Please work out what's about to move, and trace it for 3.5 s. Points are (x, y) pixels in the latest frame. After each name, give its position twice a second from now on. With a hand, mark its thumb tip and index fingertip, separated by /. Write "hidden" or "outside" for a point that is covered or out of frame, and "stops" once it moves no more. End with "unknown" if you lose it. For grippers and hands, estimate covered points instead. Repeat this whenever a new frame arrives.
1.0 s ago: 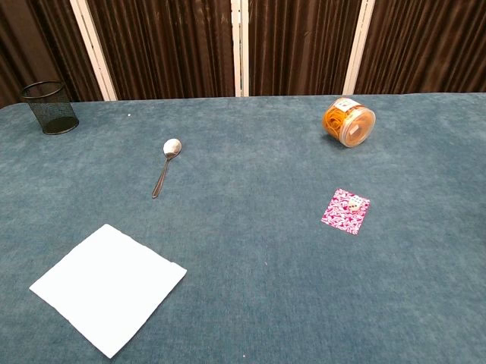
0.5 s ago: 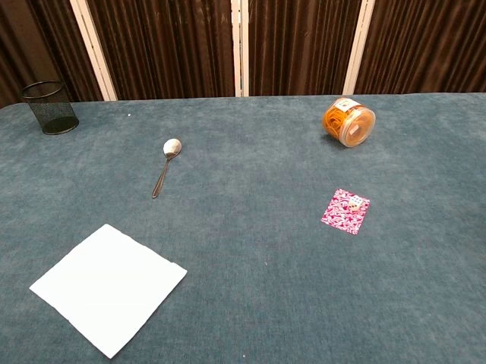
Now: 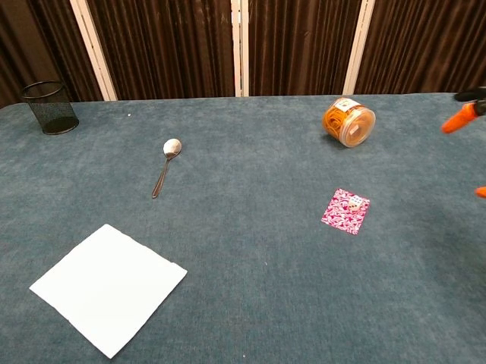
white die: (355, 203) (355, 203) (355, 203) (355, 203) (352, 205) (371, 169) (411, 183) (430, 185)
robot hand with orange fingertips: (476, 192)/(443, 130) (384, 202)/(371, 172) (359, 211)/(348, 187) (358, 210)/(350, 195) (354, 211)/(352, 198) (378, 166)/(375, 149) (453, 118)/(433, 84) outside

